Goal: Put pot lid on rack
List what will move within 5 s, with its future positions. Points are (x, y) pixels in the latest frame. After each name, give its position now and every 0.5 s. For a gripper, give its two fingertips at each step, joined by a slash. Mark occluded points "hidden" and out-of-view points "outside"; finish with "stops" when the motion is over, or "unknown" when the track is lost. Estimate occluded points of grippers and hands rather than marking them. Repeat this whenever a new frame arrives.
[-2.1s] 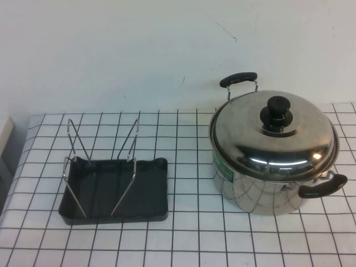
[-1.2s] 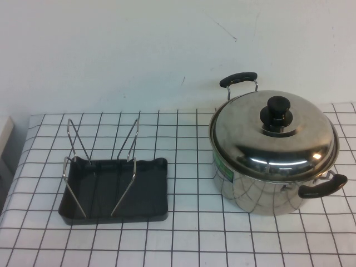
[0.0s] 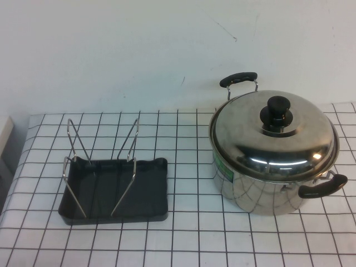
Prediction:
steel pot lid with black knob: (274, 133) (274, 133) (274, 133) (274, 133) (274, 133) (274, 133) (274, 133) (274, 133) (274, 133) (275, 133) (279, 122)
robot's left gripper: outside outside outside outside outside outside outside outside (28, 132)/(28, 132) (29, 130)/(29, 130) (46, 126)/(46, 126)
robot's right gripper: outside outside outside outside outside outside (325, 135)/(325, 135) (280, 133)/(303, 106) (263, 106)/(285, 87) (258, 114)/(273, 102) (258, 105)/(269, 96)

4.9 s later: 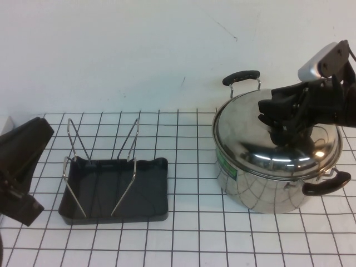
steel pot lid with black knob: (278, 132) (255, 108) (189, 120) (128, 130) (93, 133) (76, 100) (91, 119) (103, 130) (112, 136) (109, 149) (108, 151)
black rack with wire holders: (113, 184) (113, 184) (113, 184) (113, 184) (113, 184) (113, 184) (113, 184) (116, 182) (121, 181) stops
robot's left gripper: (41, 126)/(41, 126) (58, 128)/(60, 129) (76, 135)/(64, 116) (76, 131)/(70, 124) (74, 129)/(73, 128) (72, 85)/(74, 83) (100, 97)/(102, 96) (112, 114)/(115, 113) (123, 117)/(125, 117) (118, 126)/(122, 124) (108, 124)/(130, 116)
robot's right gripper: (258, 111)/(269, 101) (269, 51)/(280, 35) (187, 83)/(192, 55) (121, 95)/(127, 66) (117, 102)/(131, 58) outside (292, 85)/(296, 57) (303, 115)/(305, 95) (303, 118)/(305, 100) (303, 118)/(305, 100) (303, 117)/(304, 109)

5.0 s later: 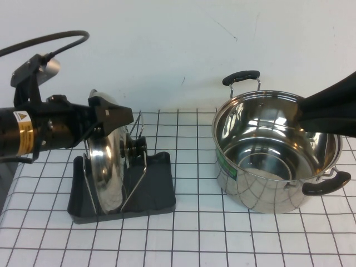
steel pot lid with black knob: (108, 151) (118, 147) (112, 150) (108, 151) stops
robot's left gripper: (108, 124)/(130, 116) (107, 112)/(130, 110) (87, 110)/(110, 107) (76, 129)/(90, 126) outside outside (41, 143)/(41, 143) (43, 145)/(43, 145) outside outside outside
robot's right gripper: (303, 117)/(304, 109) (307, 124)/(307, 124) (307, 129)/(307, 129) (338, 143)/(338, 143) outside outside outside outside outside stops

